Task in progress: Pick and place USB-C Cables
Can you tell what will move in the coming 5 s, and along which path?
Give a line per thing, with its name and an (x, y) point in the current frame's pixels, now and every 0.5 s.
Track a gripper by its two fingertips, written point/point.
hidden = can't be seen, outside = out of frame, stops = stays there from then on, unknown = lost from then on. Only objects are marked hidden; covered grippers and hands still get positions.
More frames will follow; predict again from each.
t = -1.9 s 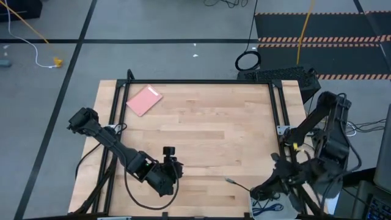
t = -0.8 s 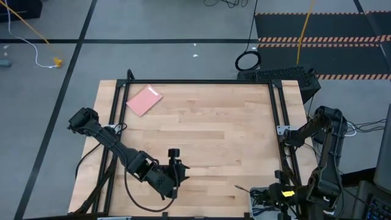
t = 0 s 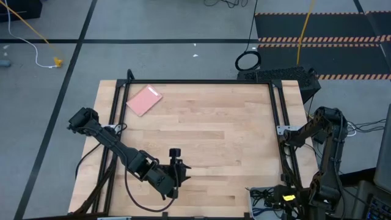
robot's right gripper: (270, 201)/(270, 200) (273, 202)/(273, 201) (275, 199)/(275, 196) (276, 200)/(277, 194) (271, 194)/(272, 192) (269, 194)/(269, 194) (269, 196)/(269, 196) (269, 197)/(269, 197) (258, 184)/(258, 184) (257, 190)/(257, 188) (255, 192)/(255, 189)

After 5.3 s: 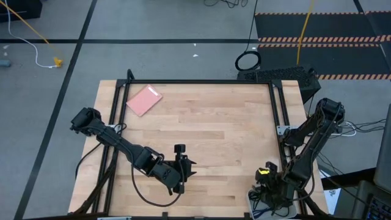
robot's right gripper: (256, 189)/(256, 185) (254, 192)/(254, 188) (255, 190)/(255, 190) (257, 196)/(257, 196) (256, 196)/(256, 195) (257, 198)/(257, 195) (261, 201)/(261, 196) (248, 192)/(248, 189) (252, 219)/(252, 219) outside outside

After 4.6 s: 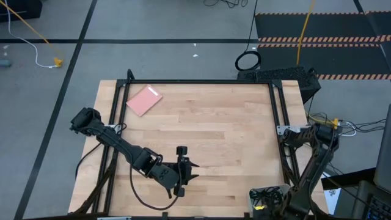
robot's left gripper: (199, 166)/(199, 174) (199, 166)/(199, 174) (200, 165)/(199, 173) (191, 152)/(191, 160) (186, 140)/(186, 147) (180, 131)/(181, 138) (179, 121)/(181, 128) (180, 130)/(180, 132) (174, 133)/(174, 134) (166, 132)/(166, 133) (163, 131)/(163, 132)
robot's right gripper: outside outside (242, 202)/(242, 202) (224, 167)/(224, 167) (232, 153)/(232, 153) (237, 145)/(237, 145) (238, 146)/(238, 146) (237, 142)/(237, 142) (238, 140)/(238, 140) (238, 138)/(238, 138) (240, 137)/(240, 137)

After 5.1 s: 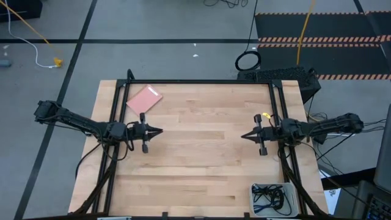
robot's left gripper: (163, 131)/(163, 132) (163, 130)/(163, 132) (163, 130)/(163, 131) (163, 129)/(163, 131) (162, 129)/(162, 130) (162, 134)/(162, 135) (159, 133)/(159, 135) (155, 133)/(155, 134) (151, 130)/(150, 132) stops
robot's right gripper: (241, 137)/(241, 137) (245, 137)/(245, 137) (244, 130)/(244, 130) (244, 124)/(244, 124) stops

